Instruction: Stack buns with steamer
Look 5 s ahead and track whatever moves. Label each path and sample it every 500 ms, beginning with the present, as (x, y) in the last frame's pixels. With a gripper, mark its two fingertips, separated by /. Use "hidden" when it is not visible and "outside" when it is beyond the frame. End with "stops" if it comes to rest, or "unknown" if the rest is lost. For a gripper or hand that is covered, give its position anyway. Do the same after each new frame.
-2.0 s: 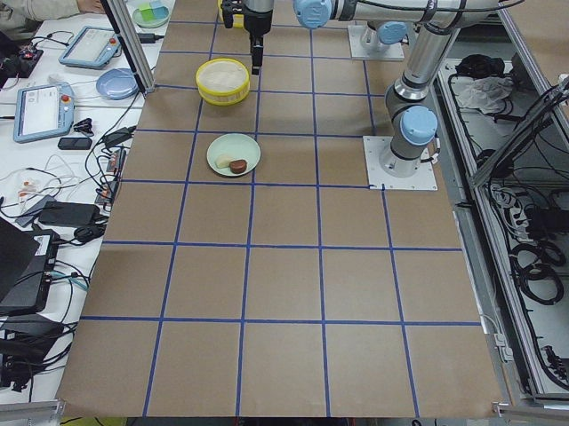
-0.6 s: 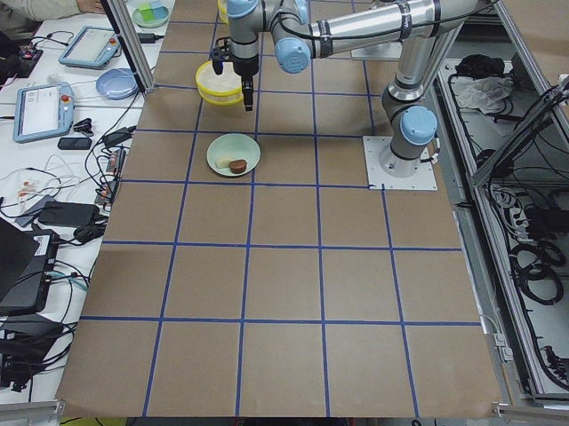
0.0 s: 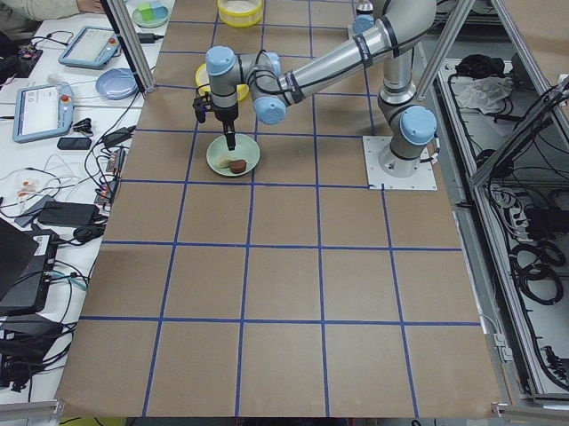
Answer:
white bun: (222, 162) (222, 162) (222, 162) (219, 146) (211, 112) (213, 87) (221, 79) (222, 83) hidden hidden hidden
yellow steamer tier: (240, 10) (240, 10) (240, 10) (242, 10) (247, 10) (248, 7) (247, 2) (246, 1) (240, 5) (234, 9) (230, 23)
robot's left gripper: (233, 147)/(230, 129) (226, 165)/(221, 148) (225, 170)/(220, 154) (219, 162)/(217, 157) (205, 116)/(204, 114) (213, 83)/(213, 81) (221, 82)/(221, 80) (223, 87)/(222, 85) (224, 92)/(222, 79) (226, 90)/(222, 71) (221, 85)/(218, 66)
robot's right gripper: outside outside outside (247, 0)/outside (248, 0)/outside outside outside outside outside outside outside

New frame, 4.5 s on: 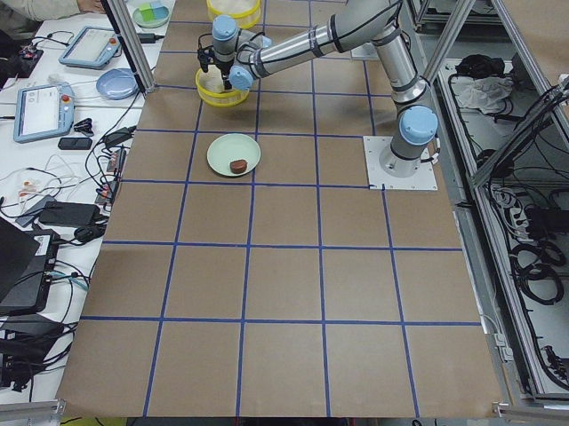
brown bun: (238, 166) (238, 166) (238, 166) (238, 166) (238, 166) (238, 166) (238, 166) (237, 165) (230, 158) (222, 146) (211, 93)
yellow steamer tier: (234, 9) (230, 23) (226, 37) (222, 50) (221, 59) (220, 66) (220, 70) stops
robot's left gripper: (226, 90)/(222, 71) (222, 85)/(219, 66) (214, 109)/(214, 91) (222, 146)/(222, 129) (233, 166)/(231, 149) (237, 170)/(233, 155) (238, 172)/(235, 159) (237, 170)/(236, 165) (229, 165)/(229, 162) (219, 143)/(218, 141) (210, 95)/(209, 93)
robot's right gripper: outside outside (237, 18)/(238, 17) (234, 42)/(234, 41) (231, 52)/(232, 51) (232, 56)/(232, 55) (232, 58)/(233, 57) (231, 60)/(232, 59) (226, 59)/(233, 52) (233, 27)/(239, 17) outside

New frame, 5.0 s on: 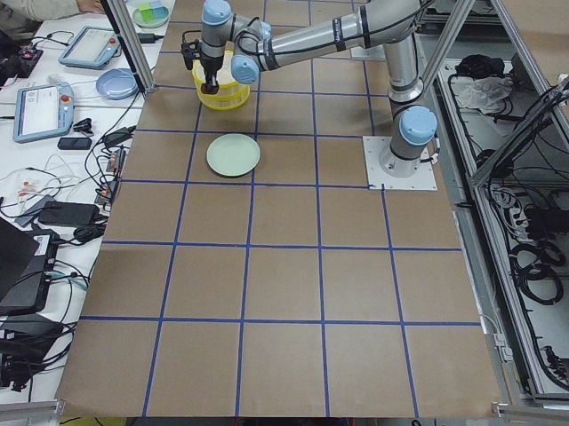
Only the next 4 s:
brown bun: (210, 88) (215, 85) (220, 83) (225, 80) stops
robot's left gripper: (209, 91)/(209, 90) (216, 76)/(216, 75) (225, 76)/(225, 73) (227, 83)/(225, 65) (225, 81)/(222, 62) (228, 82)/(228, 65) (241, 77)/(242, 59) (254, 73)/(254, 55) (258, 74)/(256, 56)

